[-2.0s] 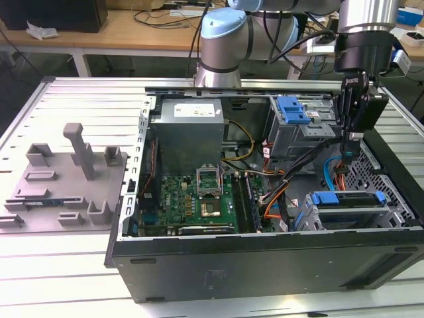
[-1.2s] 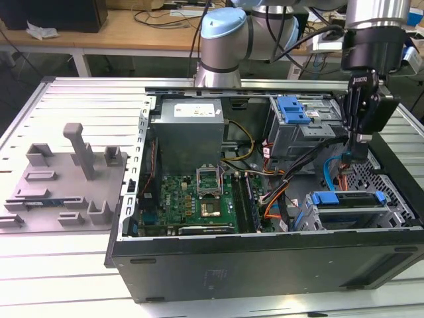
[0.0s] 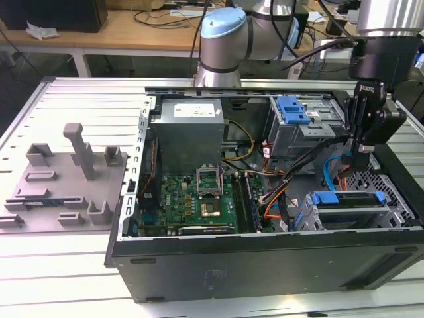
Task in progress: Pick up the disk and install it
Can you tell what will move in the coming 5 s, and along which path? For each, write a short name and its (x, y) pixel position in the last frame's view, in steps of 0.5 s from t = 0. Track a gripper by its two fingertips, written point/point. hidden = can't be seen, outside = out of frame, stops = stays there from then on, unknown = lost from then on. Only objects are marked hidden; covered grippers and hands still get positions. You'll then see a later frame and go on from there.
gripper: (358, 164)/(359, 165) (359, 164)/(361, 166) (358, 163)/(360, 165) (359, 160)/(360, 162) (359, 160)/(361, 163) (361, 163)/(363, 165) (363, 166)/(365, 169) (365, 169)/(367, 172) (368, 174)/(370, 178) (369, 179)/(371, 182) (368, 178)/(370, 182)

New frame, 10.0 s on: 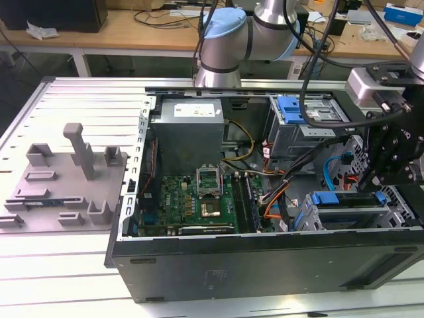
gripper: (367, 185)/(369, 188) (366, 185)/(368, 189) (366, 186)/(368, 190) (365, 187)/(367, 191) (364, 189)/(366, 192) (363, 189)/(365, 193) (364, 181)/(370, 195) (366, 167)/(380, 194) (366, 167)/(380, 194) (366, 167)/(381, 194) (364, 163)/(379, 189)

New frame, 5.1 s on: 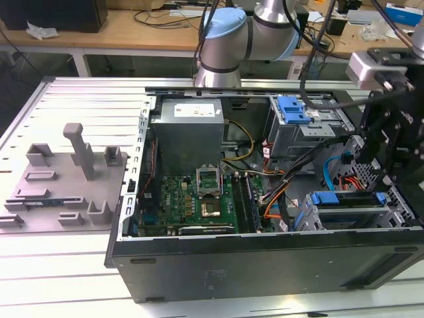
gripper: (364, 161)/(379, 186) (363, 141)/(377, 161) (365, 143)/(373, 152) (364, 146)/(372, 154) (351, 147)/(359, 155) (346, 152)/(353, 159) (345, 152)/(352, 160) (347, 152)/(354, 160) (344, 153)/(351, 161) stops

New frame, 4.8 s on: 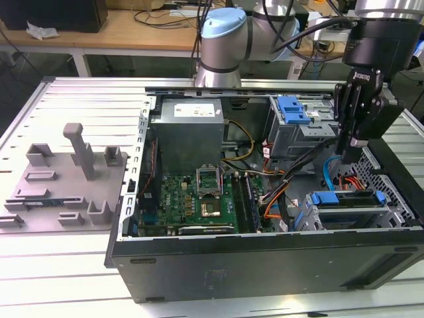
blue SATA data cable: (334, 169) (334, 169) (334, 169) (333, 170) (333, 171) (334, 171) (336, 173) (338, 175) stops
gripper: (343, 154)/(350, 160) (344, 152)/(351, 158) (344, 153)/(351, 159) (343, 153)/(350, 160) (346, 156)/(348, 158) (346, 158)/(348, 160) (348, 164)/(350, 166) (351, 168)/(353, 171) (356, 177)/(358, 180) stops

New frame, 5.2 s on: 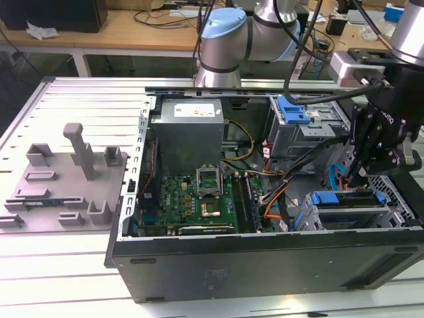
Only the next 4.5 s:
gripper: (354, 179)/(356, 182) (354, 180)/(356, 184) (354, 181)/(356, 184) (354, 181)/(356, 184) (354, 182)/(356, 185) (355, 183)/(356, 186) (355, 184)/(356, 187) (355, 185)/(356, 188) (353, 187)/(355, 190) (352, 189)/(354, 192)

